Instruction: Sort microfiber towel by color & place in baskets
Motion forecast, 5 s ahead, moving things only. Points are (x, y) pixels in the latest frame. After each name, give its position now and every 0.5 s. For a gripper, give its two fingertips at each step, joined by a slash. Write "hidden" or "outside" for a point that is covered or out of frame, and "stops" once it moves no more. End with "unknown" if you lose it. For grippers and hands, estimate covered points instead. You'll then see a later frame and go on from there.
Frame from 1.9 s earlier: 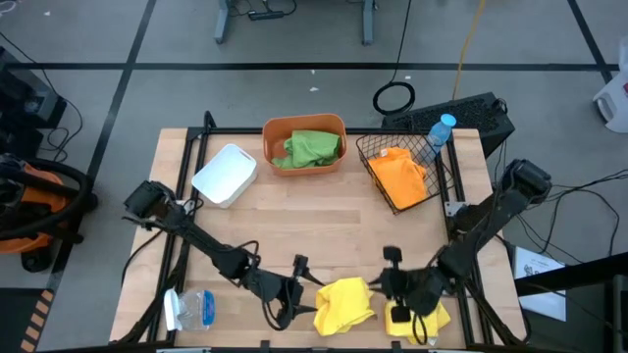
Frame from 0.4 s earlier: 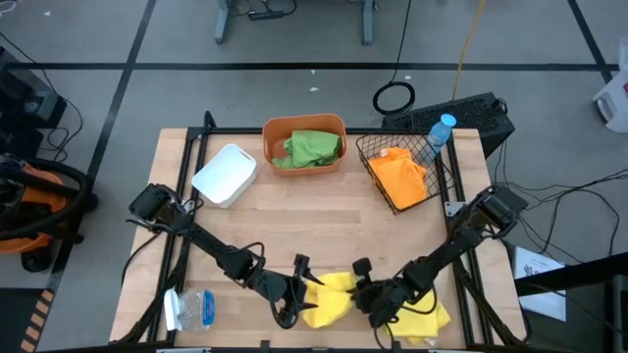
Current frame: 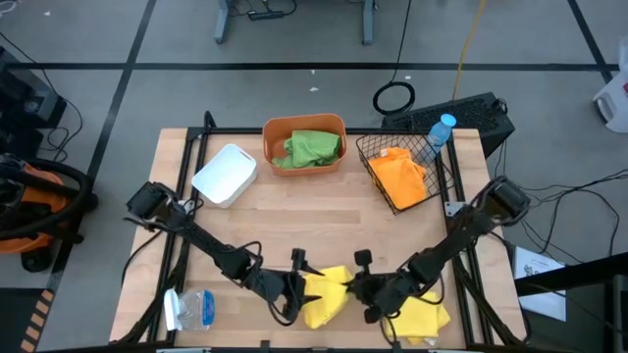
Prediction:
yellow microfiber towel: (326, 296) (322, 256) (314, 227) (295, 208) (276, 189) (233, 176) (224, 173) (226, 173) stops
robot's left gripper: (324, 277)/(321, 298) (314, 261)/(317, 285) (314, 222)/(324, 246) (316, 210)/(317, 212) (283, 188)/(284, 189) (224, 168)/(225, 169) (216, 167)/(217, 168) (220, 165)/(223, 170) (213, 162)/(221, 173) (220, 165)/(228, 178) (220, 171)/(221, 172)
robot's right gripper: (341, 286)/(341, 286) (338, 247)/(338, 247) (331, 222)/(331, 222) (326, 213)/(326, 212) (324, 208)/(328, 198) (325, 201)/(329, 190) (326, 201)/(331, 190) (327, 205)/(331, 193) stops

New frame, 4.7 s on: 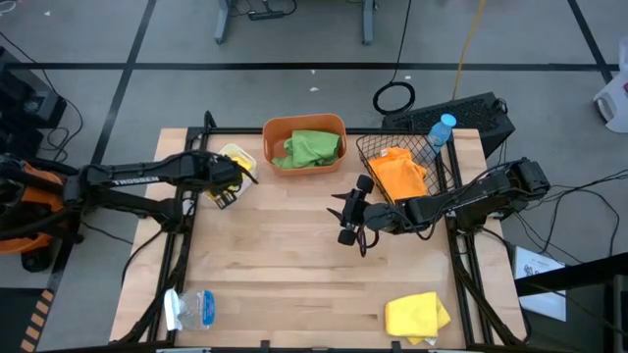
robot's left gripper: (217, 173)/(222, 180) (221, 174)/(222, 174) (226, 174)/(226, 175) (219, 176)/(220, 177) (226, 186)/(227, 187) (231, 173)/(231, 174) (264, 196)/(264, 196) (280, 226)/(280, 227) (283, 248)/(283, 249) (286, 250)/(286, 251) (290, 251)/(290, 252)
robot's right gripper: (328, 207)/(332, 196) (328, 207)/(332, 196) (330, 208)/(334, 197) (329, 211)/(333, 200) (336, 229)/(339, 217) (356, 255)/(357, 243) (392, 288)/(392, 276) (406, 314)/(409, 294) (422, 310)/(426, 286) (426, 313)/(430, 291) (425, 304)/(426, 300)

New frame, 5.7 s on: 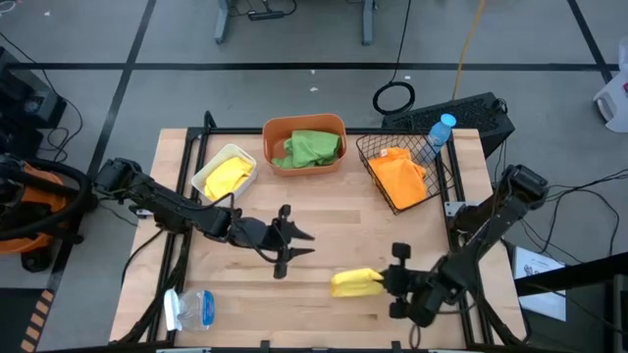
yellow microfiber towel: (359, 283) (347, 262) (335, 241) (320, 225) (305, 212) (254, 178) (231, 170) (231, 173) stops
robot's left gripper: (315, 240)/(314, 250) (317, 227)/(316, 247) (323, 229)/(323, 248) (323, 219)/(323, 227) (305, 211)/(305, 212) (243, 176)/(244, 177) (219, 177)/(220, 177) (218, 177)/(219, 177) (224, 176)/(224, 176) (221, 174)/(223, 175) (217, 173)/(221, 175)
robot's right gripper: (375, 277)/(375, 277) (360, 252)/(360, 251) (347, 233)/(348, 233) (344, 222)/(344, 222) (337, 220)/(338, 210) (332, 223)/(336, 206) stops

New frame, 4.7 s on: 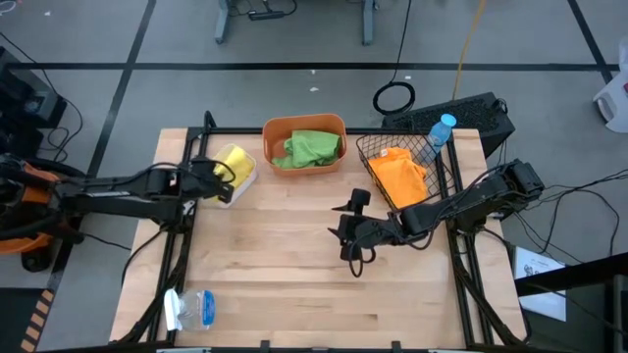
robot's left gripper: (221, 173)/(224, 175) (214, 170)/(222, 173) (218, 160)/(231, 168) (225, 164)/(226, 165) (230, 163)/(231, 164) (213, 175)/(214, 175) (217, 171)/(217, 171) (224, 164)/(225, 165) (227, 161)/(228, 162) (260, 189)/(261, 190) (263, 213)/(263, 214)
robot's right gripper: (329, 227)/(332, 209) (329, 227)/(333, 209) (329, 226)/(333, 209) (329, 227)/(333, 210) (332, 228)/(336, 210) (333, 228)/(336, 210) (332, 229)/(336, 211) (338, 234)/(340, 216) (351, 233)/(351, 219) (367, 230)/(367, 230) (376, 237)/(376, 237)

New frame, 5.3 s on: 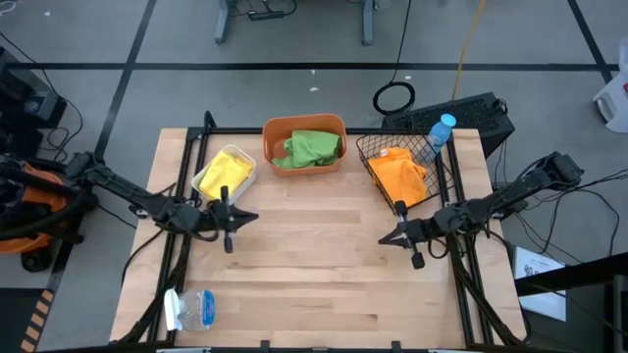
robot's left gripper: (259, 216)/(259, 217) (253, 221)/(253, 222) (249, 225)/(249, 226) (244, 224)/(244, 224) (241, 222)/(241, 223) (239, 224)/(239, 224) (239, 226)/(239, 226) (237, 225)/(237, 225) (239, 222)/(239, 222) (243, 217)/(243, 217) (244, 213)/(244, 213)
robot's right gripper: (378, 242)/(378, 242) (380, 242)/(380, 242) (383, 251)/(383, 251) (384, 250)/(384, 250) (392, 243)/(392, 242) (401, 239)/(401, 239) (402, 238)/(402, 238) (401, 235)/(401, 235) (401, 236)/(401, 236) (400, 233)/(400, 233) (396, 220)/(396, 220)

